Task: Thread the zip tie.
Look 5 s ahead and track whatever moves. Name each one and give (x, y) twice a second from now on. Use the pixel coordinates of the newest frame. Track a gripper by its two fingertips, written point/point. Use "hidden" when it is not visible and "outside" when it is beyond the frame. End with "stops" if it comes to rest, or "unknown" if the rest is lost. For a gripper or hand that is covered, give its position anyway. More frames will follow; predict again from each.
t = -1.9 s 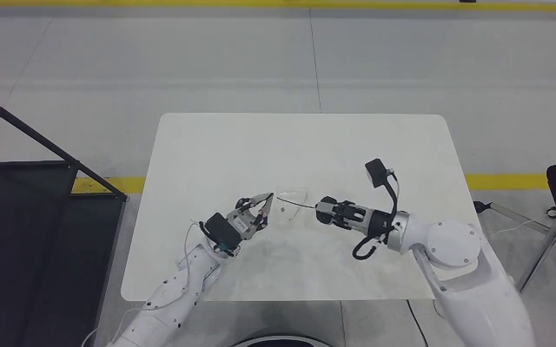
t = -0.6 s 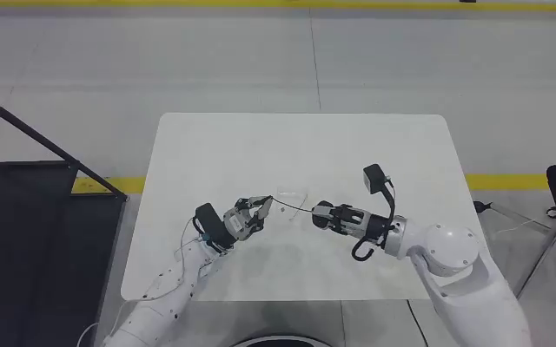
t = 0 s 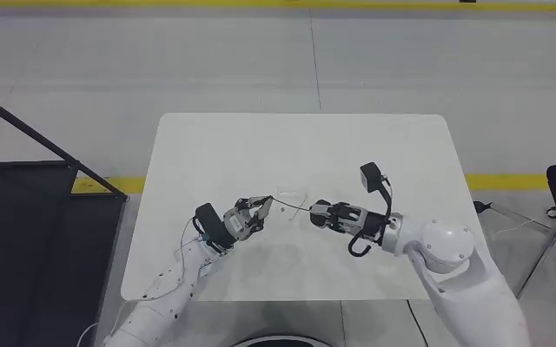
robot's left gripper: (271, 195)/(271, 195) (271, 195)/(271, 195) (271, 195)/(271, 195) (271, 195)/(271, 195) (271, 195)/(271, 195) (262, 187)/(262, 188) (265, 192)/(266, 192) (273, 197)/(273, 197) stops
robot's right gripper: (310, 208)/(310, 208) (310, 209)/(310, 209) (309, 208)/(309, 209) (307, 207)/(308, 207) (305, 206)/(305, 206) (312, 210)/(312, 210) (319, 213)/(319, 213) (313, 219)/(313, 219) (314, 217)/(314, 217) stops

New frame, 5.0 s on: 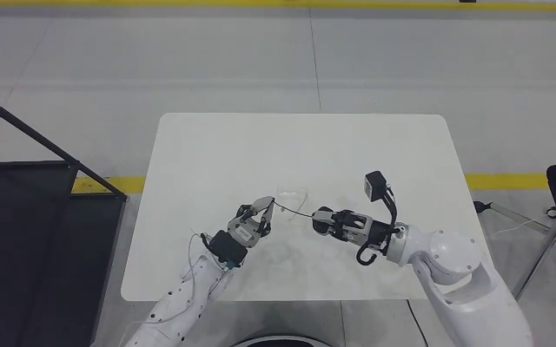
black zip tie: (297, 213) (298, 213) (298, 212) (298, 210) (298, 208) (298, 207) (297, 207) (299, 206) (302, 203) stops
robot's right gripper: (313, 214)/(313, 215) (314, 214)/(314, 215) (314, 213)/(314, 213) (314, 211)/(314, 211) (314, 207)/(314, 208) (316, 205)/(316, 205) (312, 205)/(312, 205) (314, 203)/(313, 203) (319, 202)/(319, 202) (312, 205)/(312, 205) (313, 202)/(313, 202)

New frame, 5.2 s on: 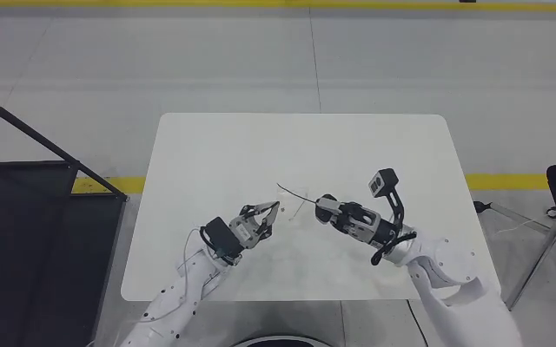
black zip tie: (301, 197) (299, 204) (297, 209) (295, 210) (294, 211) (294, 211) (293, 210) (293, 209) (297, 215) (297, 226) (298, 224)
robot's left gripper: (278, 200)/(278, 200) (265, 195)/(265, 195) (267, 197)/(268, 198) (267, 197)/(268, 198) (267, 197)/(268, 198) (267, 197)/(268, 198) (267, 197)/(268, 198) (267, 197)/(268, 198) (267, 196)/(268, 196) (271, 202)/(271, 202) (275, 207)/(275, 207)
robot's right gripper: (316, 200)/(316, 201) (312, 210)/(312, 210) (313, 212)/(313, 212) (311, 214)/(311, 215) (310, 214)/(310, 214) (309, 213)/(309, 213) (310, 211)/(310, 212) (309, 211)/(309, 211) (313, 213)/(313, 213) (313, 227)/(313, 227) (314, 225)/(314, 226)

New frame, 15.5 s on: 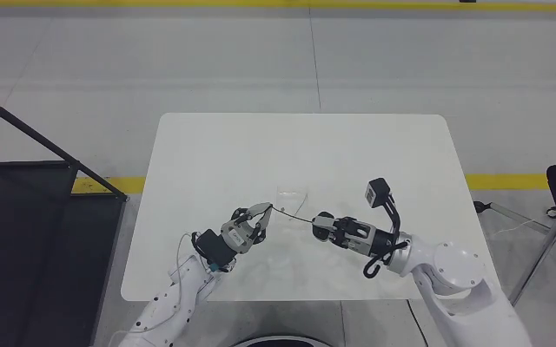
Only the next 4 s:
black zip tie: (297, 218) (298, 217) (298, 217) (299, 215) (302, 212) (303, 210) (302, 208) (297, 211) (292, 217)
robot's right gripper: (312, 219)/(313, 220) (311, 219)/(311, 219) (314, 216)/(314, 217) (312, 214)/(312, 214) (317, 211)/(317, 211) (320, 208)/(320, 209) (317, 210)/(317, 210) (309, 216)/(309, 216) (303, 220)/(303, 221)

